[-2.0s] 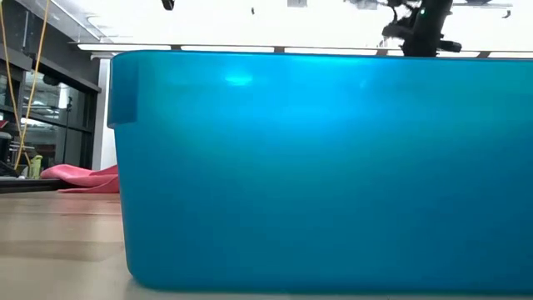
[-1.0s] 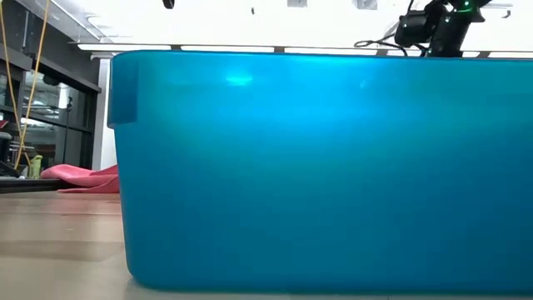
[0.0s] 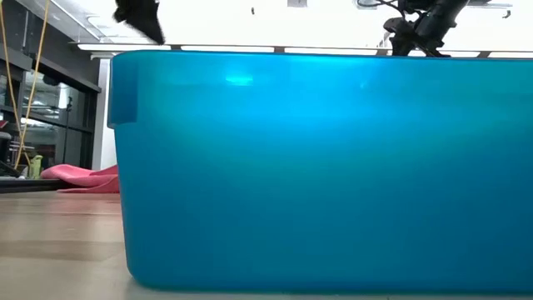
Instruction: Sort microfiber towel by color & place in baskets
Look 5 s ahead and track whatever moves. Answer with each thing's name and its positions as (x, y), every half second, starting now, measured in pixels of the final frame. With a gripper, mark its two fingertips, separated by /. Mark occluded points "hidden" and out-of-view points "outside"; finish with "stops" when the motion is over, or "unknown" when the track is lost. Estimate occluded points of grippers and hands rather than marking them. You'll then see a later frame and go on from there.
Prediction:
pink microfiber towel: (100, 178) (100, 178) (100, 178) (100, 178) (100, 178) (117, 146) (176, 82) (256, 57) (275, 53) (294, 49) (313, 46)
left gripper: (162, 44)/(155, 38) (108, 123)/(127, 122) (110, 146)/(135, 144) (111, 169)/(139, 166) (113, 173)/(128, 171) (125, 112)/(131, 110) (167, 21)/(170, 17) (239, 5)/(240, 1) (258, 3)/(260, 0) (278, 2)/(279, 0) (263, 16)/(258, 7)
right gripper: (388, 77)/(413, 87) (387, 77)/(412, 87) (387, 77)/(412, 87) (387, 77)/(412, 87) (387, 77)/(412, 87) (387, 76)/(411, 86) (377, 59)/(396, 72) (347, 0)/(345, 20) (324, 1)/(323, 14) (301, 2)/(300, 8) outside

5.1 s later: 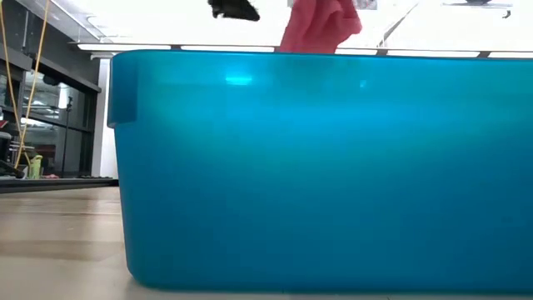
pink microfiber towel: (316, 45) (415, 60) hidden hidden hidden hidden hidden hidden hidden hidden hidden
left gripper: (259, 19)/(252, 8) (212, 53)/(214, 40) (208, 42)/(211, 27) (205, 31)/(208, 13) (203, 24)/(206, 5) (196, 18)/(195, 4) outside outside outside outside outside
right gripper: outside (404, 29)/(407, 32) (409, 66)/(414, 69) (414, 103)/(421, 106) (409, 114)/(425, 118) (392, 99)/(418, 107) (395, 117)/(420, 124) (407, 145)/(432, 151) (421, 177)/(448, 179) (431, 184)/(446, 185) (421, 177)/(428, 178)

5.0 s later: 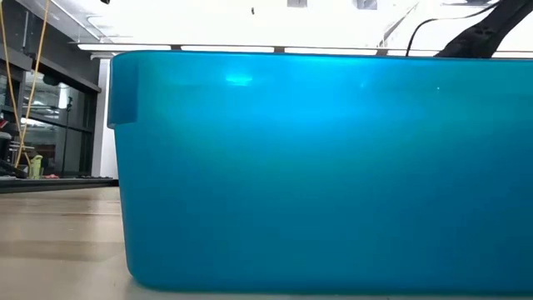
yellow microfiber towel: hidden hidden hidden hidden hidden hidden hidden hidden hidden (318, 29) (414, 51)
right gripper: (421, 177)/(428, 178) (400, 134)/(407, 137) (376, 87)/(381, 90) (339, 21)/(340, 25) outside outside outside outside outside outside outside

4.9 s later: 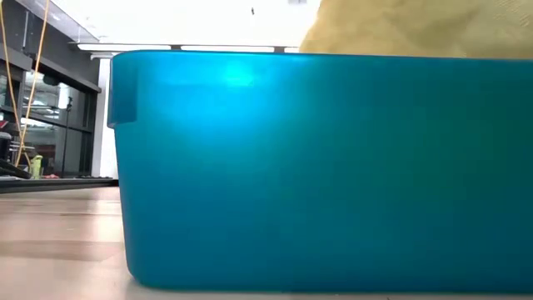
yellow microfiber towel: (425, 50) (371, 54) (265, 50) (375, 71) (355, 98) (375, 112) hidden hidden hidden hidden hidden
right gripper: outside outside outside outside outside outside (317, 15)/(321, 47) outside (321, 146)/(371, 150) (321, 138)/(359, 142) (322, 138)/(350, 141)

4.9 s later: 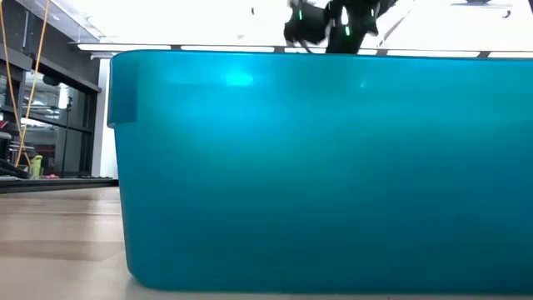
yellow microfiber towel: hidden hidden hidden hidden (312, 8) (326, 58) hidden hidden hidden hidden hidden
right gripper: (321, 132)/(350, 135) (328, 165)/(349, 167) (337, 174)/(349, 175) (316, 107)/(325, 110) outside (346, 48)/(356, 53) (360, 86)/(371, 91) (347, 76)/(379, 92) (373, 22)/(408, 55) (432, 9)/(444, 22) (476, 0)/(479, 20)

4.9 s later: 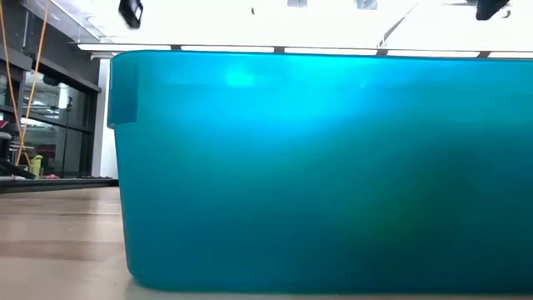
right gripper: (476, 0)/(479, 20) outside (454, 0)/(451, 16) (419, 46)/(430, 77) (416, 56)/(430, 97) (426, 64)/(438, 103) (434, 71)/(444, 107) (436, 71)/(446, 108) (437, 70)/(447, 107) (441, 72)/(451, 108) (446, 73)/(456, 110)

